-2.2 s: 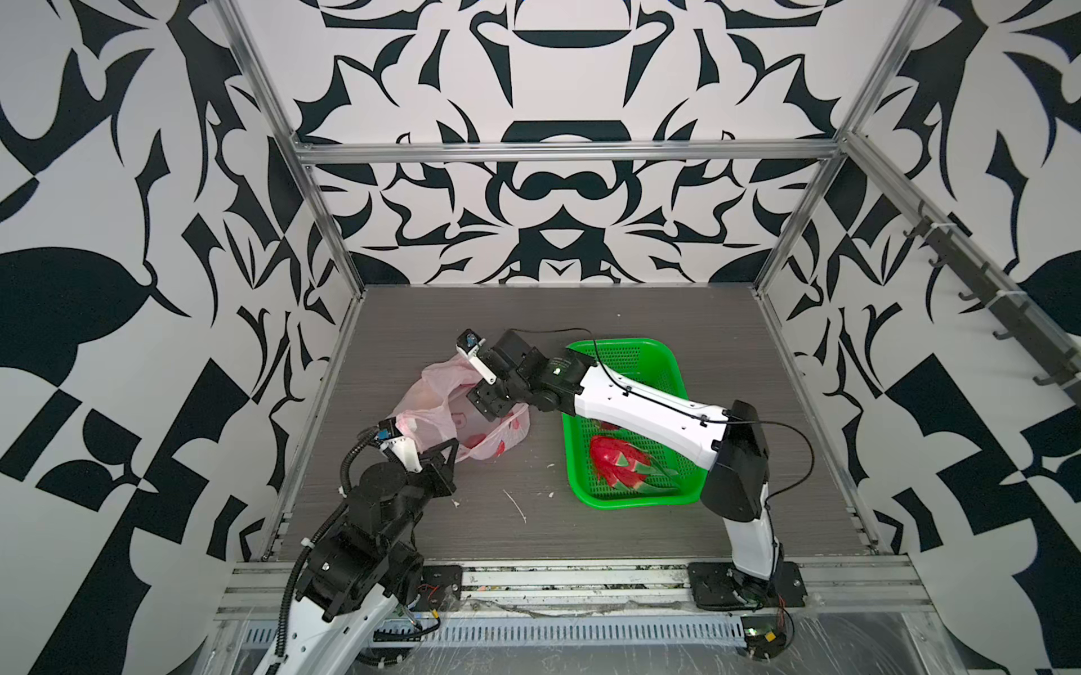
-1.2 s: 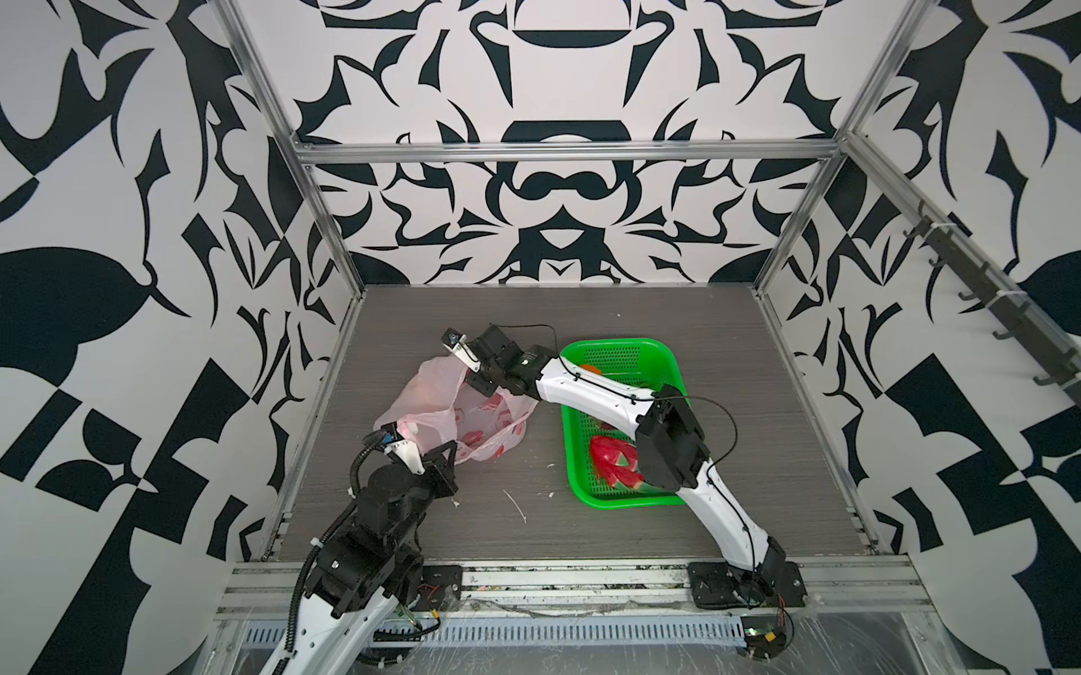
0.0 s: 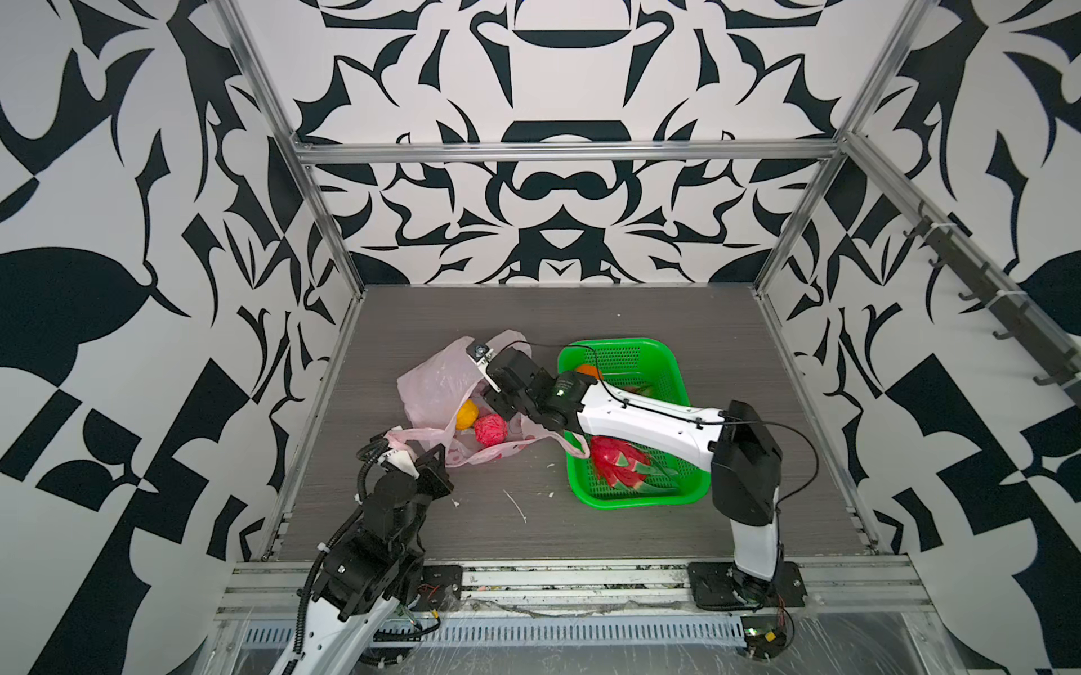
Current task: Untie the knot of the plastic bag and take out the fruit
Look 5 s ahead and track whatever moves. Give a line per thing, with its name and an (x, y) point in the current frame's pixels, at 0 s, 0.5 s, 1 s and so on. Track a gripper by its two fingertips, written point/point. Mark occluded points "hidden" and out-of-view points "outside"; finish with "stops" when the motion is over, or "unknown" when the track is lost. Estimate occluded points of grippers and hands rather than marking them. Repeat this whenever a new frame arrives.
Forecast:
round pinkish-red fruit: (490, 430) (487, 434) (485, 437) hidden hidden hidden hidden (497, 430) (552, 387) (618, 348) hidden
right gripper: (483, 398)/(502, 418) (480, 414)/(495, 442) (476, 429)/(487, 464) (467, 428)/(475, 461) (463, 423)/(471, 455) (467, 423)/(476, 453) (472, 426)/(480, 456) (488, 422)/(495, 451) (545, 392)/(557, 410) (608, 356)/(630, 359) (614, 372)/(640, 374)

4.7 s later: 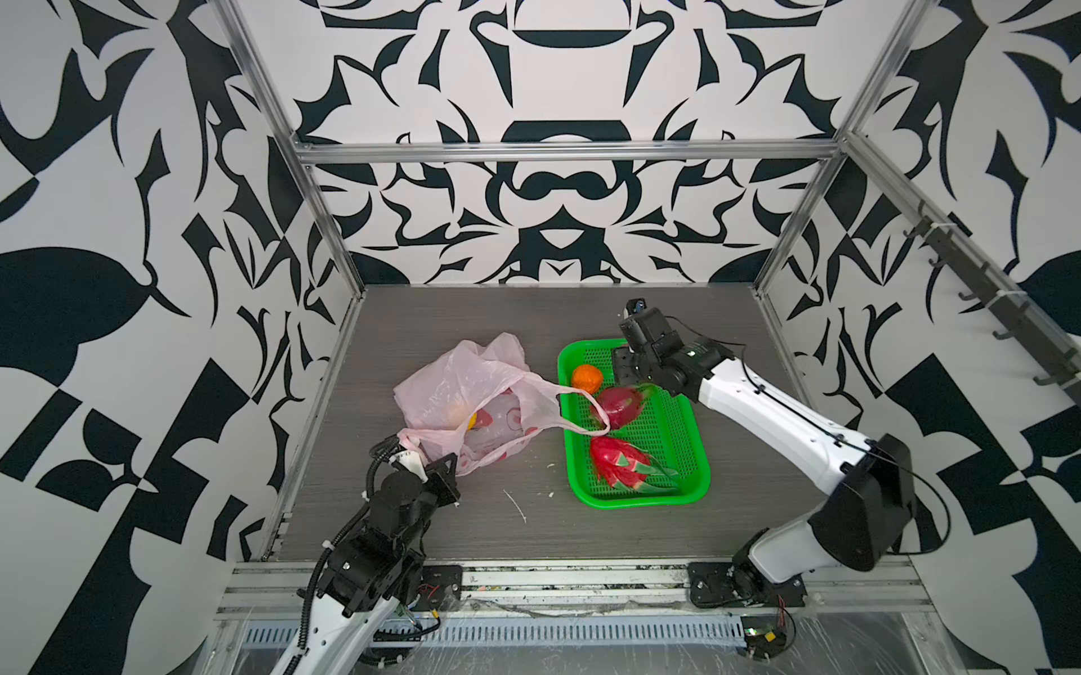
pink plastic bag: (475, 403) (475, 403) (475, 403) (475, 403) (475, 403) (473, 403) (470, 402) (468, 402) (461, 400) (456, 400) (451, 400)
right gripper: (615, 368)/(640, 370) (613, 375)/(640, 376) (618, 378)/(645, 378) (619, 374)/(649, 375) (609, 379)/(637, 386) (556, 405)/(576, 427) (491, 427)/(504, 457) (463, 422)/(471, 451) (456, 408)/(461, 437) stops

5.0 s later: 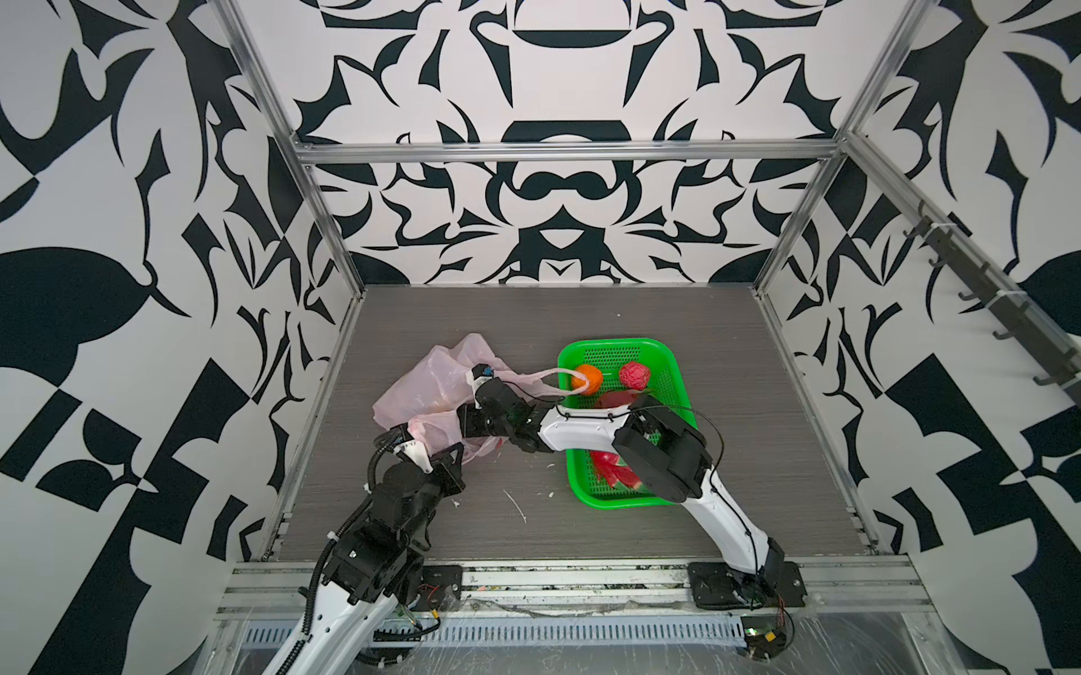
pink plastic bag: (451, 400) (450, 400) (452, 401) (458, 402) (458, 402) (455, 400) (445, 400) (436, 403) (445, 402) (471, 398) (483, 398)
yellow lemon: hidden hidden hidden (446, 400) (446, 400) (445, 402) hidden hidden hidden hidden (485, 402)
left gripper: (417, 432)/(424, 435) (418, 432)/(425, 435) (417, 435)/(423, 438) (412, 440)/(419, 444) (415, 437)/(422, 441) (424, 430)/(431, 434) (432, 425)/(439, 428) stops
right gripper: (454, 408)/(461, 437) (459, 411)/(463, 435) (463, 413)/(468, 433) (468, 415)/(475, 432) (468, 410)/(472, 429) (463, 403)/(468, 427) (461, 398)/(471, 425) (460, 398)/(473, 425) (473, 407)/(481, 434) (485, 422)/(490, 450) (476, 422)/(481, 452)

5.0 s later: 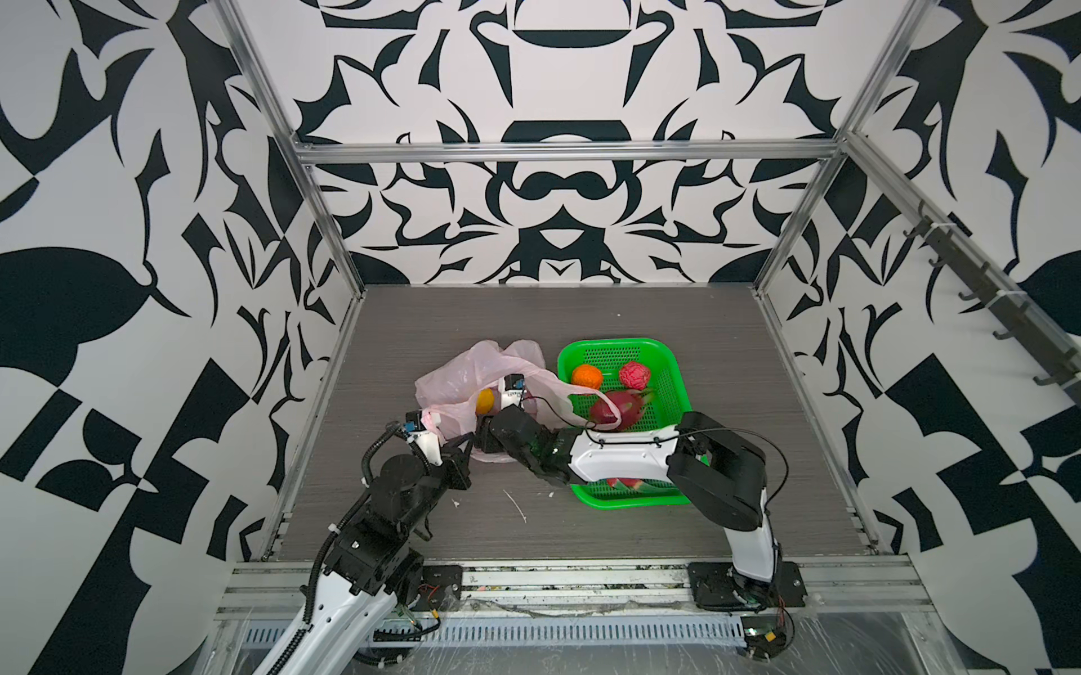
pink plastic bag: (483, 398) (475, 400) (465, 398) (460, 401) (465, 402) (471, 402) (469, 403) (464, 399) (488, 394) (498, 394) (499, 393)
yellow lemon: (485, 402) (480, 405) hidden hidden hidden hidden hidden hidden (468, 381) hidden hidden
right gripper: (476, 422)/(481, 452) (473, 412)/(478, 442) (478, 402)/(483, 425) (477, 404)/(482, 429) (480, 403)/(490, 428) (485, 400)/(502, 425) (485, 407)/(503, 426) (496, 384)/(507, 397) (531, 402)/(541, 415) (548, 442)/(558, 457) (542, 452)/(555, 474)

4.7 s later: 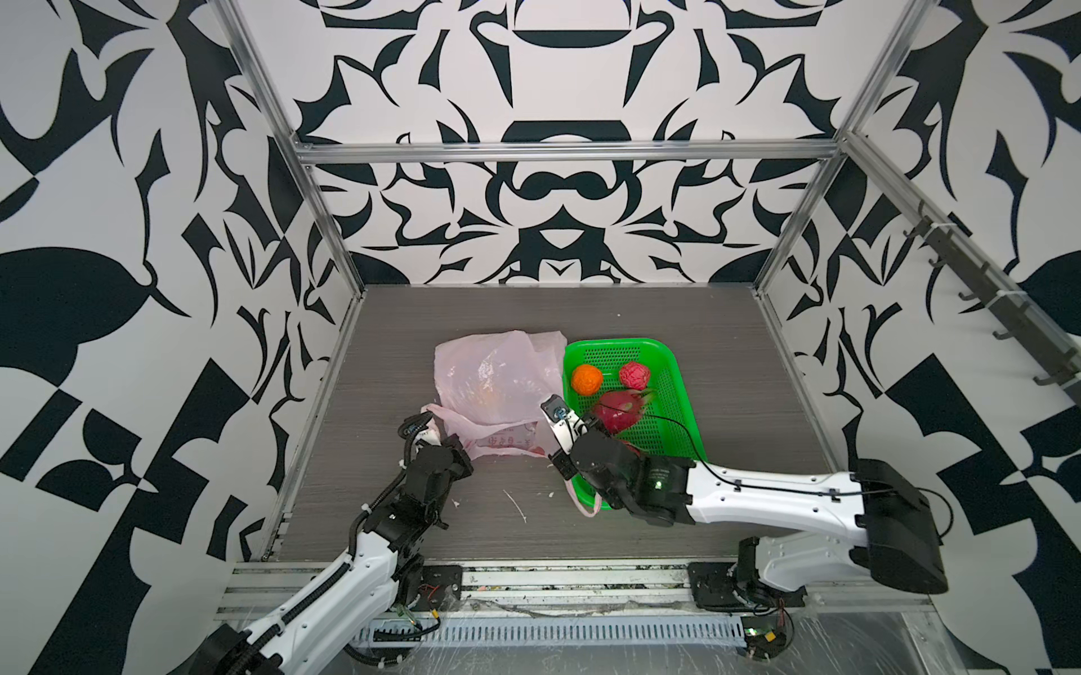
yellow lemon: hidden hidden (515, 429) hidden hidden hidden hidden (532, 420) (632, 397) hidden hidden
left gripper: (434, 420)/(441, 424) (430, 419)/(437, 423) (426, 419)/(433, 422) (427, 420)/(434, 423) (430, 421)/(437, 425) (433, 423)/(440, 427) (431, 423)/(438, 426) (427, 422)/(434, 425) (431, 415)/(437, 418) (444, 400)/(453, 403) (427, 395)/(434, 396)
right gripper: (552, 459)/(562, 474) (535, 447)/(549, 473) (517, 434)/(536, 473) (502, 427)/(517, 464) (491, 425)/(504, 458) (483, 424)/(495, 455) (498, 425)/(513, 451) (519, 427)/(537, 447) (620, 403)/(640, 420) (645, 439)/(671, 447) (675, 416)/(696, 426)

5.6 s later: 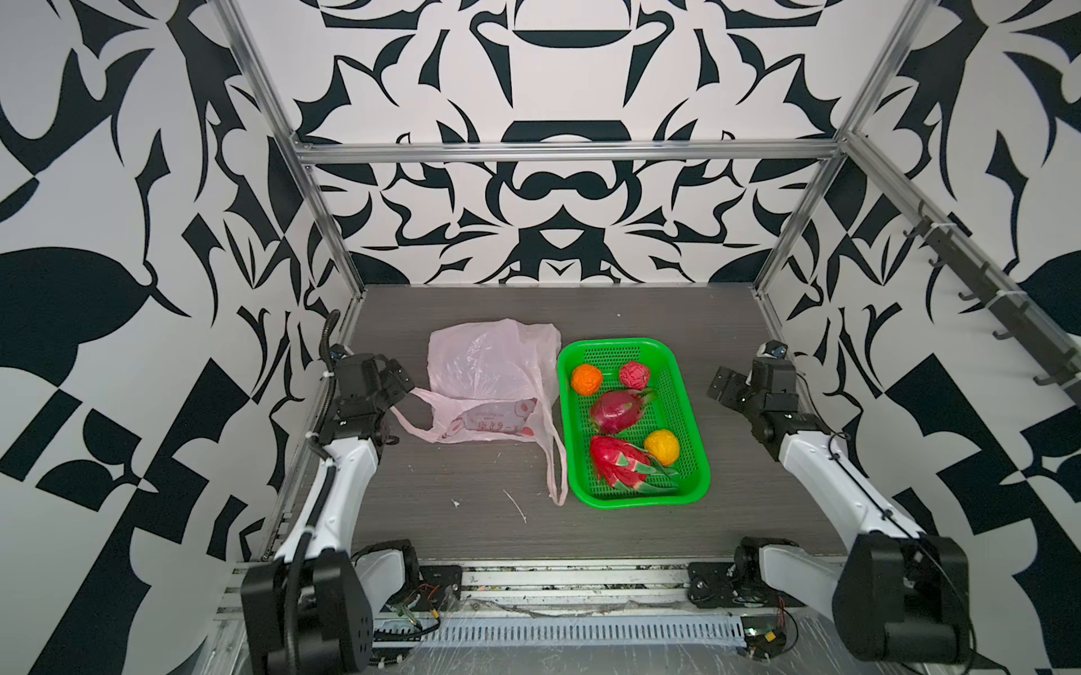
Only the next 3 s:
pink plastic bag: (492, 386) (490, 397) (497, 403) stops
left gripper: (405, 390)/(412, 386) (419, 418)/(432, 402) (439, 425)/(439, 390) (445, 420)/(444, 383) stops
right gripper: (711, 388)/(726, 402) (703, 397)/(704, 420) (696, 393)/(703, 432) (689, 390)/(698, 427) (685, 391)/(695, 427) (687, 407)/(700, 445) (681, 388)/(691, 426)

